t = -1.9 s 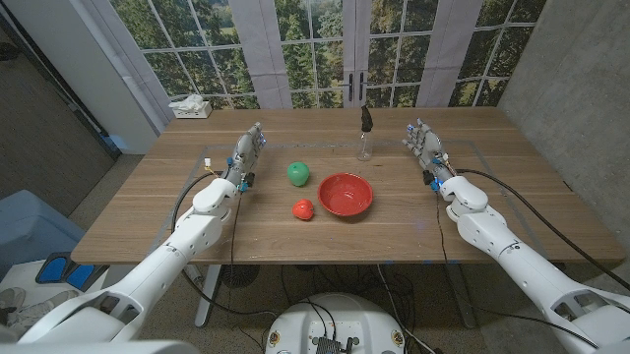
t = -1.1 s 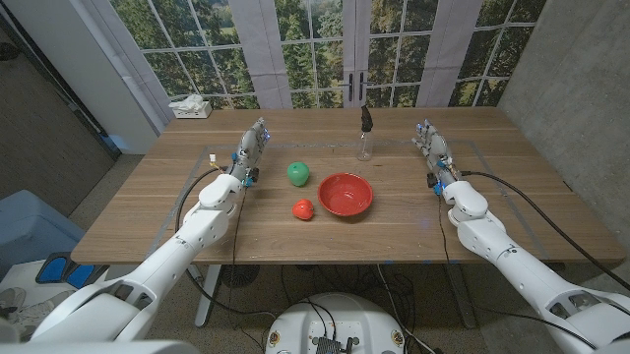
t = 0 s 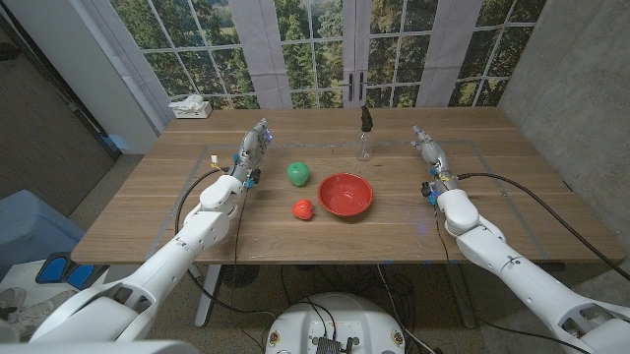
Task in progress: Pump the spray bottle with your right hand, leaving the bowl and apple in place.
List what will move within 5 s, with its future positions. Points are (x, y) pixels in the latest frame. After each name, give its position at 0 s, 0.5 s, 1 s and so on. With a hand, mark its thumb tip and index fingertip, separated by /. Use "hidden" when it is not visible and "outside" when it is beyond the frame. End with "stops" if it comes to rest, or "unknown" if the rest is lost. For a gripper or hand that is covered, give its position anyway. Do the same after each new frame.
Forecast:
right robot hand: (414, 144)/(415, 127) (412, 141)/(411, 129) (403, 139)/(409, 130) (394, 141)/(404, 131) (386, 144)/(398, 132) (379, 146)/(393, 132) (372, 148)/(388, 133) (369, 146)/(384, 130) (366, 145)/(382, 128) (363, 140)/(379, 125) (361, 136)/(377, 123)

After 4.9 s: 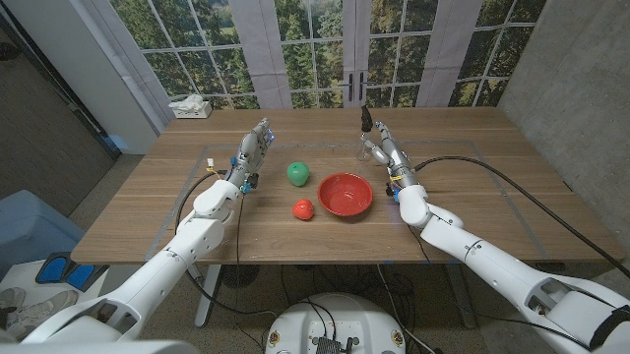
right robot hand: (361, 137)/(377, 123) (358, 135)/(375, 121) (356, 132)/(374, 119) (354, 130)/(373, 118) (351, 128)/(371, 116) (350, 127)/(370, 117) (353, 126)/(369, 117) (357, 127)/(368, 116) (360, 128)/(366, 116) (362, 130)/(365, 116) (365, 129)/(365, 117)

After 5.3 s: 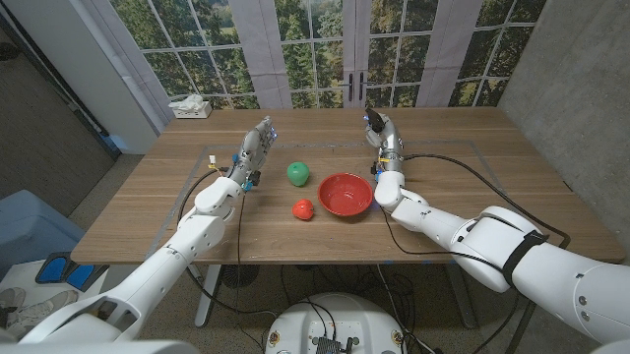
clear spray bottle with black nozzle: (377, 138) (379, 138) (380, 138) (382, 139) (384, 137) (388, 133) (395, 129) (402, 130) (407, 135) (412, 140) (416, 145)
right robot hand: (367, 129)/(365, 118) (368, 129)/(367, 119) (369, 129)/(370, 120) (369, 129)/(372, 121) (370, 128)/(373, 120) (375, 123)/(378, 115) (382, 118)/(385, 109) (388, 118)/(391, 109) (392, 121)/(396, 112) (397, 125)/(401, 116) (401, 129)/(406, 119)

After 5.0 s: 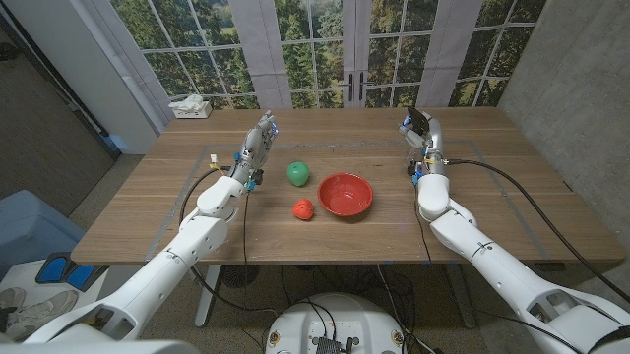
clear spray bottle with black nozzle: (415, 145) (421, 149) (426, 155) (430, 160) (433, 164) (436, 167) (437, 169) (431, 170) (424, 171) (414, 172) (405, 173)
right robot hand: (401, 129)/(406, 119) (405, 133)/(411, 123) (411, 136)/(418, 128) (415, 141)/(422, 131) (418, 146)/(425, 136) (419, 149)/(427, 140) (418, 152)/(427, 143) (408, 155)/(419, 146) (398, 158)/(409, 150) (387, 162)/(396, 153) (376, 166)/(384, 157)

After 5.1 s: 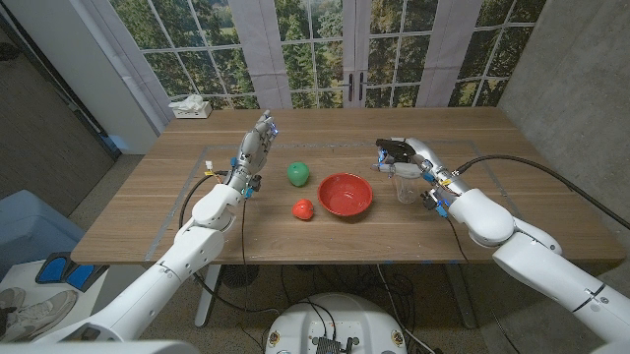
right robot hand: (373, 167)/(381, 157) (370, 171)/(375, 161) (367, 175)/(369, 164) (366, 178)/(369, 166) (367, 180)/(372, 167) (368, 180)/(374, 167) (370, 179)/(375, 167) (370, 179)/(376, 166) (371, 178)/(376, 165) (371, 178)/(372, 166) (371, 178)/(368, 166)

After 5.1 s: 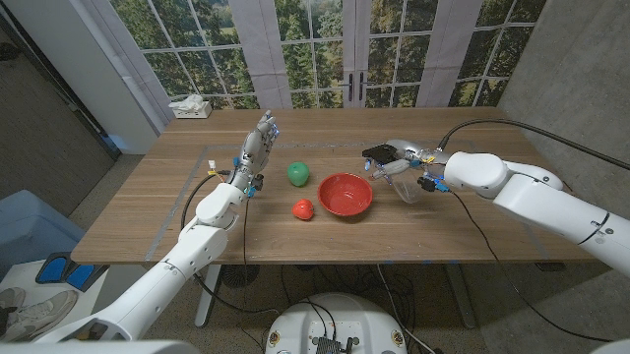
clear spray bottle with black nozzle: (397, 174) (398, 173) (397, 173) (397, 173) (397, 173) (398, 173) (400, 172) (401, 170) (403, 162) (404, 154) (405, 147)
right robot hand: (371, 178)/(367, 166) (369, 180)/(371, 167) (370, 179)/(373, 167) (371, 178)/(374, 166) (372, 177)/(376, 166) (370, 176)/(373, 165) (368, 175)/(370, 163) (372, 172)/(368, 162) (373, 158)/(370, 150) (375, 147)/(374, 138) (376, 139)/(377, 129)

